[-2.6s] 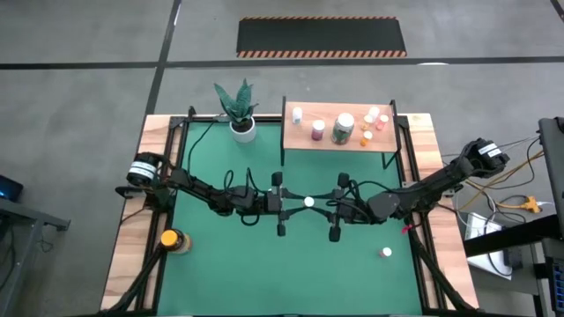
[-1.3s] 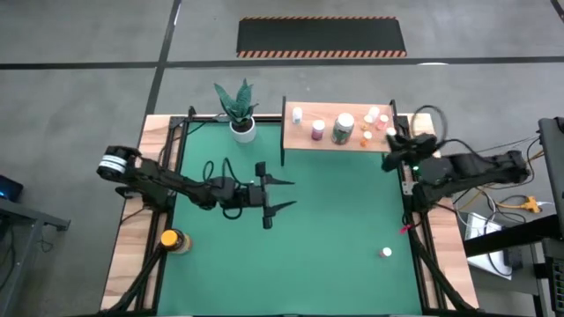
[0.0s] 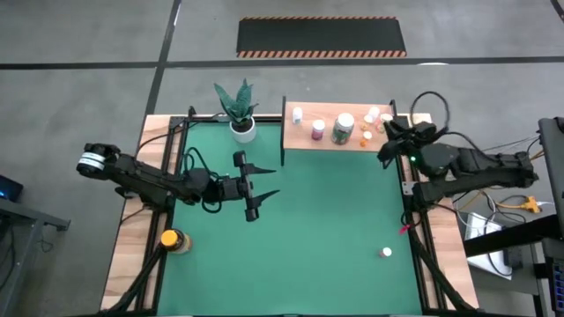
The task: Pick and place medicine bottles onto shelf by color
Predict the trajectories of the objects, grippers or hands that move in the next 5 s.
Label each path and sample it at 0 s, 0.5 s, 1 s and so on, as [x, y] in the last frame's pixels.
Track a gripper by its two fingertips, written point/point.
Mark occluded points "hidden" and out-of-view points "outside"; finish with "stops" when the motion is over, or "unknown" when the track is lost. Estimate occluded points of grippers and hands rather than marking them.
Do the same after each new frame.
small yellow-green bottle with white cap: [383, 122] [330, 217] [334, 254] [333, 250] [333, 250] [333, 251] [335, 255] [335, 248] [325, 240] [309, 233] [296, 226]
robot's left gripper: [276, 172]/[279, 189] [276, 172]/[279, 189] [275, 173]/[279, 189] [282, 191]/[281, 208] [320, 236]/[318, 250] [331, 249]/[331, 263] [332, 248]/[334, 261] [331, 251]/[332, 255] [319, 235]/[319, 240] [293, 224]/[294, 231] [294, 223]/[294, 229]
robot's right gripper: [375, 127]/[378, 126] [369, 125]/[371, 124] [341, 176]/[341, 176] [345, 236]/[345, 235] [340, 247]/[340, 247] [341, 247]/[341, 247] [341, 247]/[341, 247] [341, 247]/[340, 247] [352, 238]/[351, 237] [334, 233]/[334, 232] [309, 234]/[309, 217]

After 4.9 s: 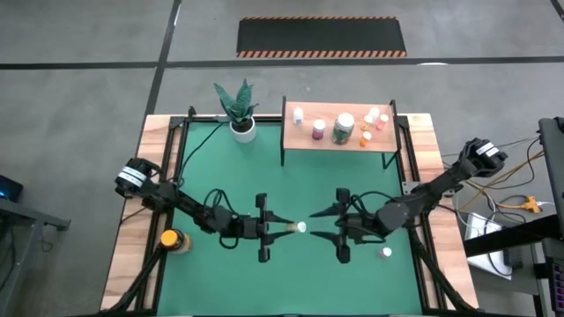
small yellow-green bottle with white cap: [296, 227] [298, 221] [298, 222] [329, 173] [389, 132] [383, 135] stops
robot's left gripper: [293, 224]/[294, 231] [295, 218]/[296, 224] [295, 218]/[296, 225] [294, 213]/[295, 229] [294, 212]/[296, 228] [294, 212]/[296, 228] [295, 212]/[296, 228] [295, 212]/[296, 228] [295, 213]/[296, 229] [298, 219]/[298, 233] [230, 227]/[239, 234]
robot's right gripper: [311, 231]/[311, 217] [300, 231]/[301, 214] [300, 224]/[300, 217] [316, 188]/[318, 182] [385, 128]/[391, 125] [378, 136]/[383, 133] [380, 135]/[385, 132] [376, 135]/[385, 130] [373, 129]/[382, 123] [351, 172]/[354, 165] [350, 183]/[351, 177]

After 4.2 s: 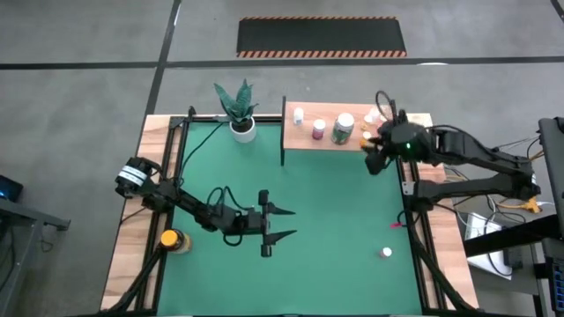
large brown bottle with yellow cap: [176, 241] [176, 241] [176, 241] hidden hidden [235, 262] [270, 246] [290, 191] [298, 139] [302, 130] [306, 128]
robot's left gripper: [295, 214]/[296, 230] [294, 223]/[297, 235] [198, 229]/[210, 236] [166, 235]/[184, 244] [161, 234]/[178, 242] [171, 238]/[182, 245] [267, 235]/[268, 249] [291, 152]/[288, 165] [291, 123]/[289, 135] [294, 113]/[293, 132] [296, 122]/[296, 142]
robot's right gripper: [363, 144]/[369, 138] [350, 181]/[351, 174] [348, 184]/[349, 178] [346, 187]/[347, 181] [345, 188]/[346, 182] [345, 188]/[346, 183] [347, 192]/[347, 187] stops

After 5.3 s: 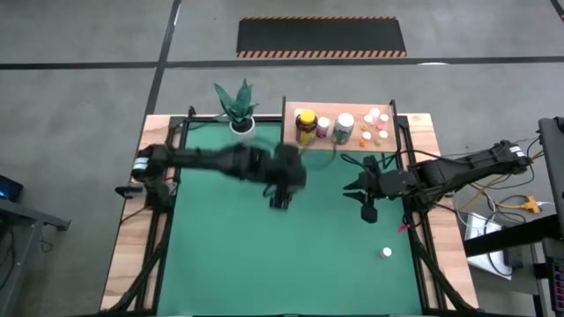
robot's left gripper: [300, 167]/[297, 186] [294, 194]/[292, 214] [284, 151]/[285, 169] [293, 136]/[294, 146] [296, 133]/[297, 137] [291, 126]/[293, 130] [288, 121]/[290, 124] [280, 120]/[282, 124] [271, 129]/[273, 133] stops
robot's right gripper: [344, 194]/[344, 190] [321, 165]/[321, 164] [316, 107]/[316, 107] [315, 105]/[315, 105] [313, 117]/[313, 117] [312, 125]/[312, 125] [312, 128]/[312, 128] [318, 118]/[318, 118] [317, 115]/[317, 115] [324, 118]/[324, 118] [323, 122]/[323, 122]

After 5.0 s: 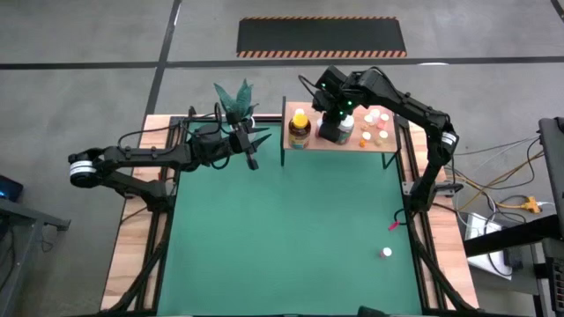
robot's left gripper: [269, 129]/[271, 133] [269, 129]/[271, 133] [269, 129]/[271, 133] [269, 129]/[271, 134] [271, 131]/[272, 135] [274, 142]/[276, 146] [277, 156]/[277, 160] [277, 156]/[277, 160] [277, 155]/[277, 160] [277, 157]/[277, 161] [279, 169]/[280, 174]
robot's right gripper: [323, 122]/[323, 122] [322, 126]/[322, 126] [321, 124]/[321, 124] [320, 127]/[320, 127] [325, 148]/[326, 148] [365, 235]/[365, 235] [392, 263]/[396, 262] [382, 254]/[397, 250] [382, 257]/[391, 255] [350, 258]/[354, 254] [310, 187]/[312, 180]

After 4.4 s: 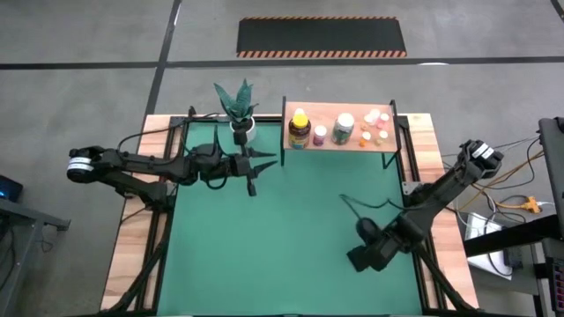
robot's left gripper: [277, 156]/[277, 160] [278, 162]/[278, 166] [281, 179]/[281, 184] [281, 179]/[281, 184] [281, 179]/[281, 184] [281, 179]/[281, 184] [281, 179]/[281, 184] [281, 179]/[281, 184] [273, 204]/[273, 209] [253, 206]/[253, 210] [242, 200]/[242, 205]
robot's right gripper: [365, 260]/[370, 257] [313, 210]/[314, 203] [304, 125]/[306, 119] [318, 89]/[322, 85] [325, 106]/[329, 102] [323, 114]/[326, 110] [321, 116]/[326, 111] [323, 111]/[328, 106] [312, 141]/[313, 134] [321, 215]/[320, 212] [335, 204]/[335, 204]

